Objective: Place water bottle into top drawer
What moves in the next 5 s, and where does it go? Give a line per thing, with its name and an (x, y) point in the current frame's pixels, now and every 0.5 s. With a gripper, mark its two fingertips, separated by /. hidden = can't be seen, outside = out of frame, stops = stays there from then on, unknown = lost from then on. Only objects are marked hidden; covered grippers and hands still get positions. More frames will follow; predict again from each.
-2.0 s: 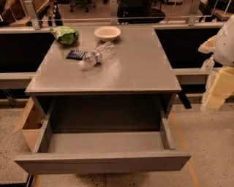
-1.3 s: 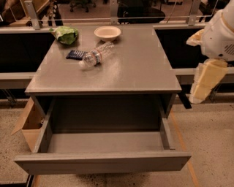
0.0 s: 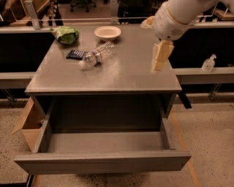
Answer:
robot gripper: (155, 72)/(141, 26) (139, 65)/(120, 23) (124, 57)/(100, 22) (123, 58)/(99, 22) (120, 57)/(95, 22) (116, 56)/(88, 22) (112, 54)/(82, 23) (107, 56)/(76, 27) (103, 60)/(72, 32) (101, 63)/(71, 37) (103, 66)/(75, 41)

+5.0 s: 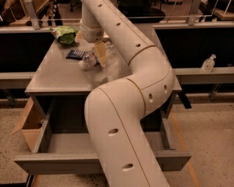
clear plastic water bottle: (98, 55) (98, 55) (100, 52) (103, 48) (106, 44) (111, 44) (112, 48) (115, 52) (119, 63) (116, 89) (112, 111)
robot gripper: (103, 66)/(75, 41) (104, 68)/(81, 46) (104, 65)/(86, 46) (105, 59)/(91, 43) (105, 52)/(96, 40) (108, 53)/(100, 40) (109, 57)/(100, 43) (112, 62)/(104, 47) (115, 73)/(107, 57) (112, 99)/(105, 81) (107, 121)/(101, 103)

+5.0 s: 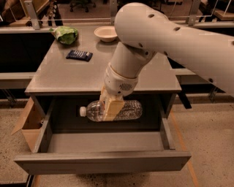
clear plastic water bottle: (112, 111) (110, 113) (106, 123) (102, 130) (99, 133) (98, 133) (99, 132) (99, 132) (99, 134) (100, 136) (100, 138)
robot gripper: (107, 121)/(101, 103) (105, 123)/(100, 106) (101, 133)/(97, 116) (96, 139)/(93, 124) (94, 142)/(91, 127) (93, 141)/(91, 127) (94, 139)/(92, 126) (94, 140)/(92, 126) (95, 142)/(93, 124) (97, 146)/(94, 121) (99, 150)/(96, 118)

